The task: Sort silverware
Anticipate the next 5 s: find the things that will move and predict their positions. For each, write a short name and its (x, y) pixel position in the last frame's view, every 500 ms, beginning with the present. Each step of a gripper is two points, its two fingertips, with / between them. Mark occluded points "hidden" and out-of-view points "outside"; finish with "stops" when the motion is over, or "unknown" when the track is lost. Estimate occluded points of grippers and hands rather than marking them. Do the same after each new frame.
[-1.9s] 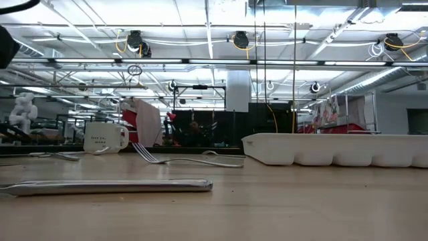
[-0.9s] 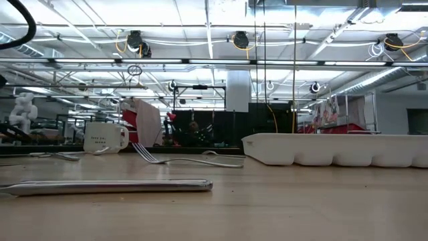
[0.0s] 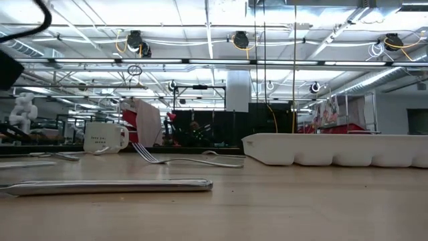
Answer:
metal table knife: (17, 165) (18, 165) (18, 165) (20, 165) (25, 165) (29, 166) (34, 166) stops
robot's left gripper: outside outside outside outside outside outside (8, 61)/(8, 61) outside outside outside outside
robot's right gripper: outside outside outside outside outside outside outside/(274, 1) (217, 38)/(207, 48) (150, 48)/(148, 60) (210, 8)/(209, 10) outside

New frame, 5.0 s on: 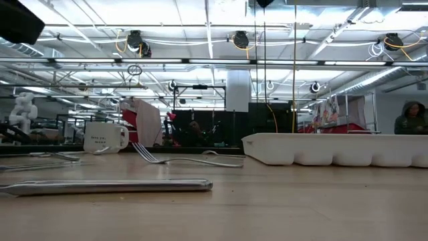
metal spoon: hidden hidden hidden hidden hidden hidden hidden hidden (82, 68) (226, 74) (286, 89)
robot's left gripper: outside outside outside outside outside outside outside outside (103, 94)/(101, 94) (236, 62)/(236, 63) (308, 78)/(308, 79)

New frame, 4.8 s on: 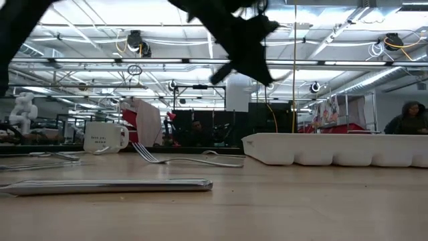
metal spoon: (269, 82) (312, 101) (338, 110) (334, 113) (345, 97) (356, 83) (359, 83) (362, 82) (361, 85) (360, 97) (358, 100)
robot's left gripper: (274, 83)/(273, 84) (327, 93)/(327, 94) (350, 107)/(350, 108) (338, 113)/(337, 114) (357, 97)/(356, 98) (364, 82)/(363, 83) (367, 81)/(366, 82) (368, 80)/(367, 81) (365, 75)/(361, 82) (345, 77)/(342, 84) (304, 44)/(305, 44)
robot's right gripper: outside outside outside (359, 24)/(359, 25) (369, 57)/(377, 66) (342, 63)/(349, 74) (338, 77)/(344, 84) (338, 79)/(338, 79) (332, 74)/(332, 74) (341, 79)/(341, 79) (348, 77)/(348, 77)

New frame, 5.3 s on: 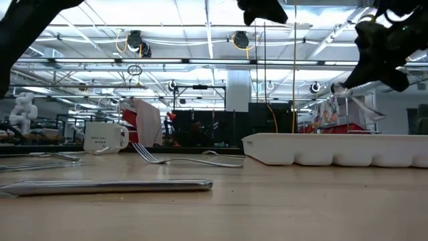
metal spoon: (356, 100) (351, 105) (349, 112) (349, 123) (350, 134) hidden hidden hidden hidden hidden hidden
robot's left gripper: (287, 19)/(287, 18) outside outside outside outside outside outside outside outside outside outside
robot's right gripper: (345, 87)/(345, 87) (339, 93)/(339, 93) (337, 102)/(337, 102) (341, 117)/(341, 117) (346, 132)/(346, 132) (346, 143)/(346, 143) (346, 141)/(346, 141) (346, 145)/(346, 145) (342, 144)/(345, 146) (327, 122)/(332, 126) (325, 5)/(324, 12)

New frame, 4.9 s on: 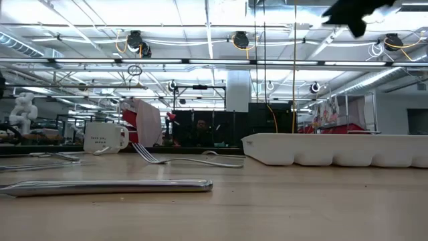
robot's left gripper: outside (199, 4)/(199, 3) (181, 15)/(181, 14) (162, 24)/(162, 23) (157, 28)/(157, 27) (156, 34)/(156, 33) (157, 34)/(157, 33) (152, 45)/(152, 44) (152, 49)/(152, 49) stops
robot's right gripper: (319, 20)/(319, 26) (306, 25)/(306, 31) (225, 76)/(228, 80) (206, 120)/(212, 122) (214, 137)/(220, 138) (225, 148)/(228, 148) (227, 144)/(227, 144) (239, 148)/(239, 148) (240, 156)/(240, 156) (214, 129)/(214, 129) (229, 115)/(229, 115)

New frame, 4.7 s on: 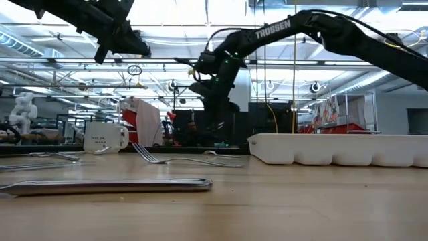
robot's left gripper: (150, 52)/(151, 52) (151, 52)/(152, 51) (151, 53)/(152, 53) (151, 53)/(152, 53) (151, 53)/(152, 53) (174, 67)/(174, 66) (217, 111)/(217, 111) (223, 131)/(223, 131) (215, 143)/(215, 143) (198, 155)/(198, 155) (214, 126)/(214, 126)
robot's right gripper: (205, 125)/(205, 125) (244, 75)/(244, 75) (379, 117)/(379, 117) outside outside (401, 58)/(401, 58) (330, 7)/(330, 7) outside outside stops

